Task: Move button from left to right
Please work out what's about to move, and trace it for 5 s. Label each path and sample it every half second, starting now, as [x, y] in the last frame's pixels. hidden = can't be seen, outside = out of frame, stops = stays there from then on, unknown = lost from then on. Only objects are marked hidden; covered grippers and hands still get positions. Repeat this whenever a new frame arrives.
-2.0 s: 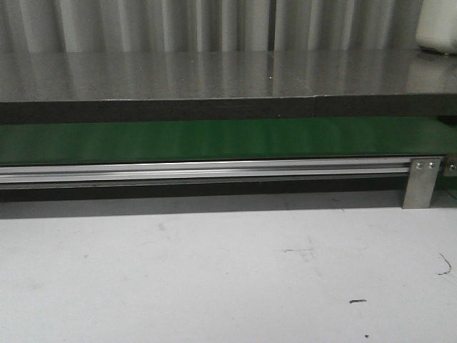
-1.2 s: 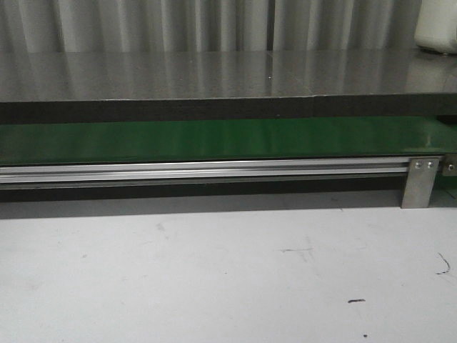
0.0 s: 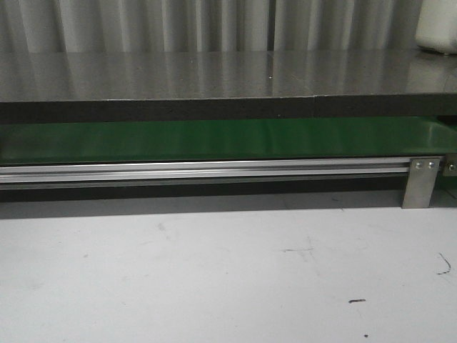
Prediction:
black push button with orange cap: hidden [10, 135] [27, 135] [59, 134] [92, 133] [124, 132] [156, 131] [188, 131] [220, 130] [250, 129] [280, 128]

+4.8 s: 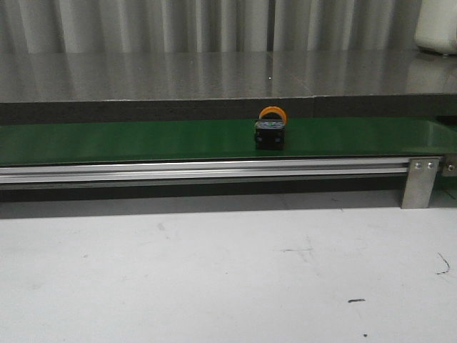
black push button with orange cap: [271, 129] [300, 127] [331, 127] [357, 121] [382, 114] [406, 107] hidden hidden hidden hidden hidden

